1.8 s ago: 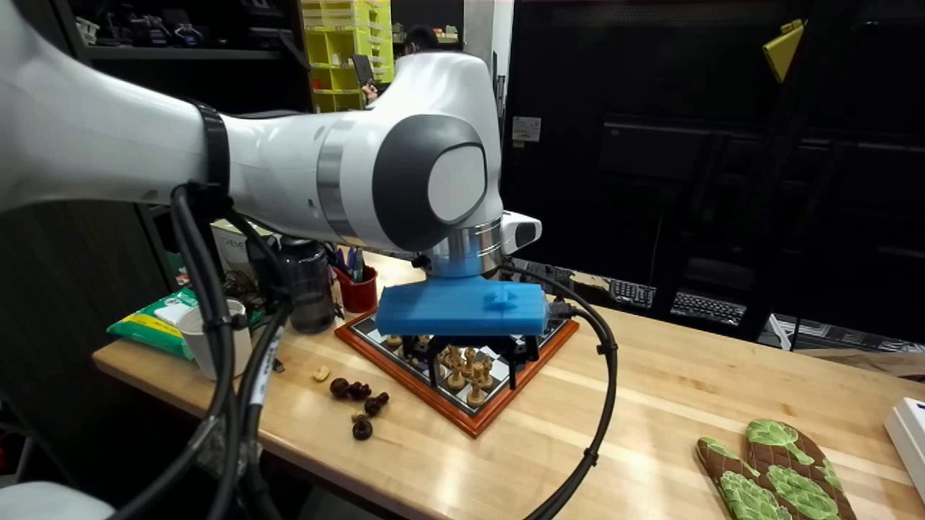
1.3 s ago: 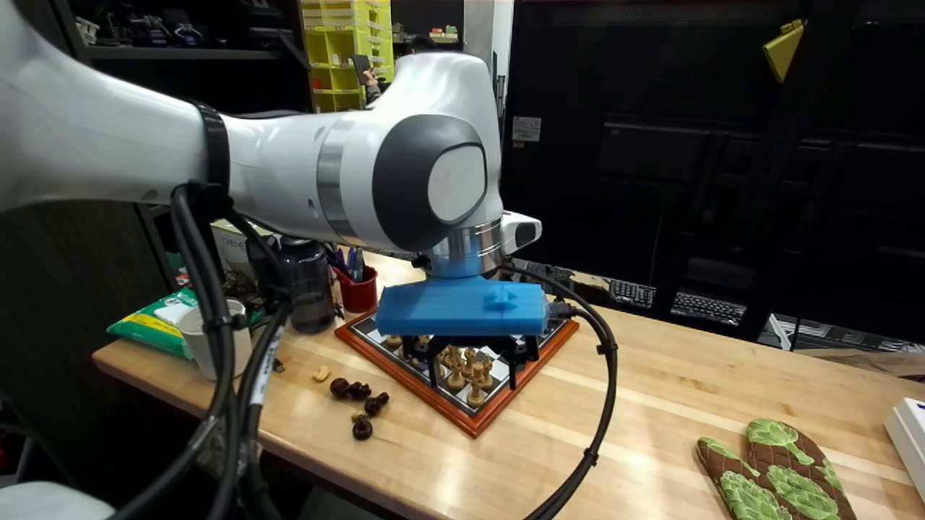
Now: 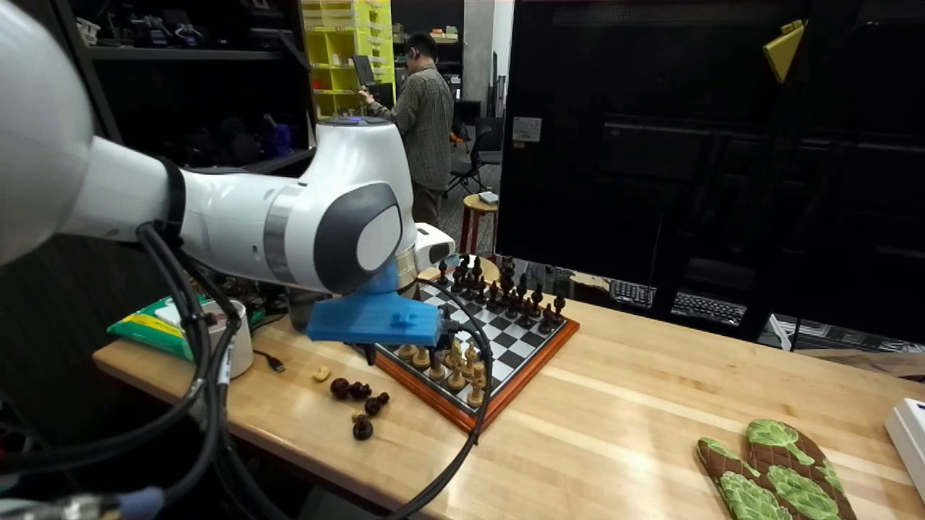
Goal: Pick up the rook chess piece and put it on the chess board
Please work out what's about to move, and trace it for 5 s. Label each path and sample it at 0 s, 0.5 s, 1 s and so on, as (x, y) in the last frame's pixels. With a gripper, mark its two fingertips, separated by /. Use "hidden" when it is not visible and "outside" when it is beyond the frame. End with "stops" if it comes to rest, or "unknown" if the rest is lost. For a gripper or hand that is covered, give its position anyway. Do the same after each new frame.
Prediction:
gripper: (434, 366)/(378, 363) (433, 364)/(378, 361) (429, 378)/(374, 373) (409, 391)/(357, 380) (398, 403)/(348, 387) (392, 417)/(345, 398) (390, 427)/(345, 404) (382, 433)/(349, 414) (371, 429)/(361, 423) (368, 427)/(360, 423) (363, 416)/(354, 414)

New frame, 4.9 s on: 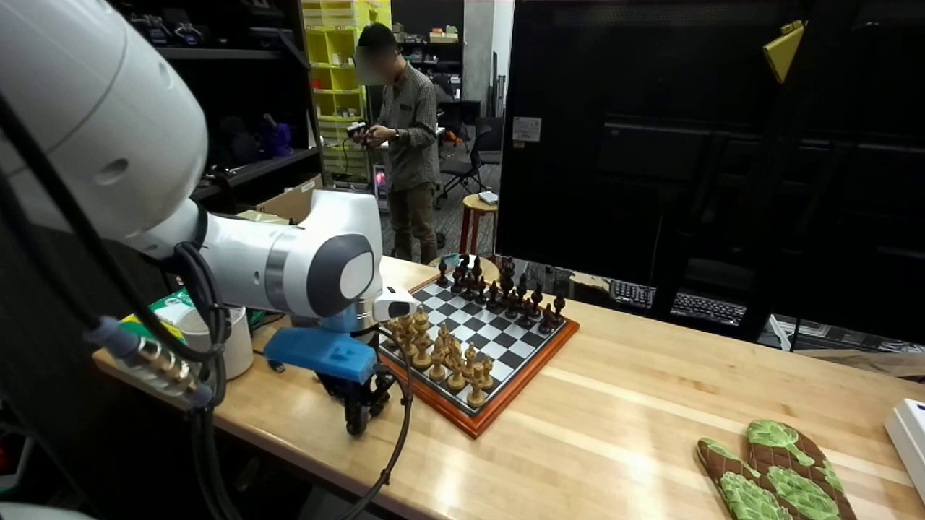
dark rook chess piece: (356, 425) (358, 400) (361, 376) (366, 346) (381, 293) (392, 266) (398, 258) (408, 243) (420, 238) (432, 237) (435, 240)
gripper: (363, 422)/(355, 419) (366, 386)/(357, 386) (370, 356)/(361, 356) (370, 350)/(361, 350) (384, 293)/(376, 294) (403, 258)/(396, 260) (404, 259)/(396, 261) (412, 244)/(405, 245) (427, 238)/(421, 240) (438, 233)/(432, 235) (450, 239)/(445, 241)

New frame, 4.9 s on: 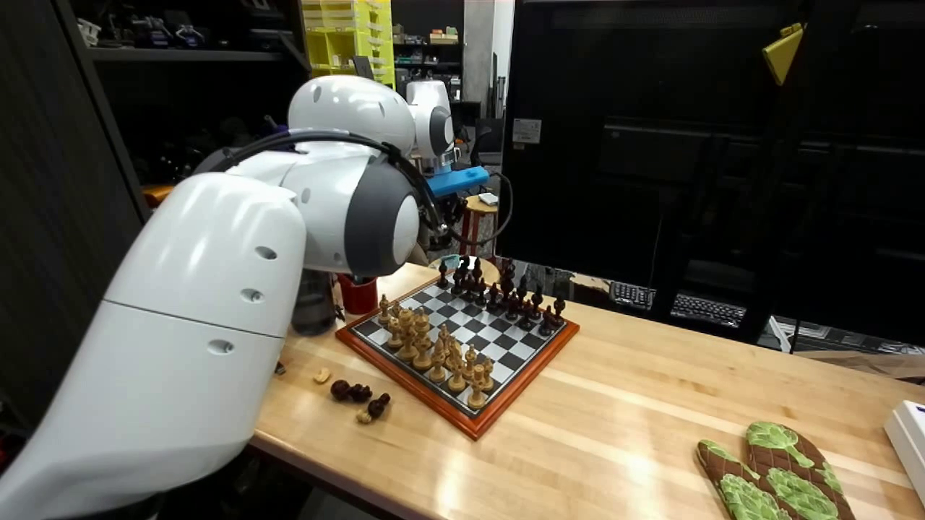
dark rook chess piece: (435, 240) (438, 244) (439, 256) (439, 269) stops
gripper: (448, 239)/(443, 240) (459, 240)/(453, 242) (463, 250)/(458, 252) (463, 260)/(458, 262) (462, 265)/(457, 266) (457, 266)/(452, 268) (453, 268)/(448, 270) (457, 266)/(444, 270) (464, 257)/(437, 265) (466, 249)/(436, 258) (458, 236)/(427, 244)

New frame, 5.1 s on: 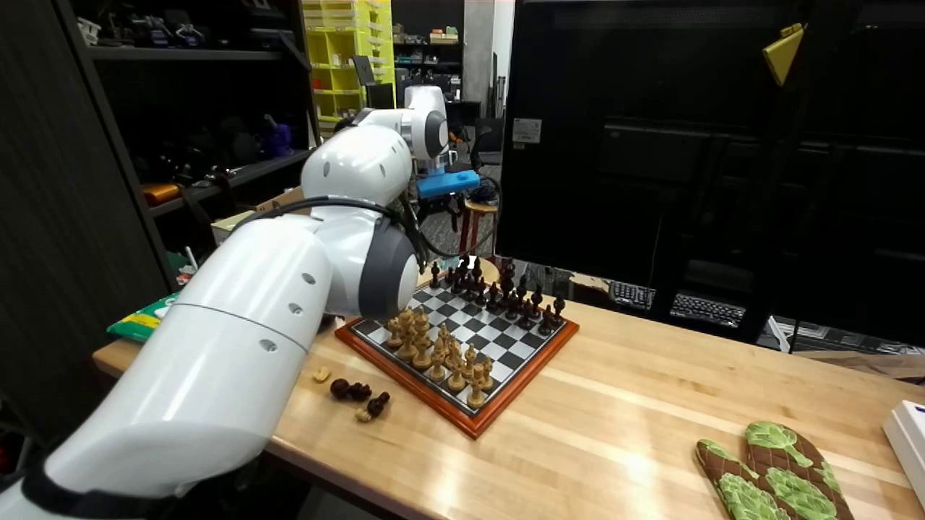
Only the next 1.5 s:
gripper: (454, 231)/(422, 239) (444, 206)/(408, 212) (433, 183)/(396, 188) (427, 173)/(391, 177)

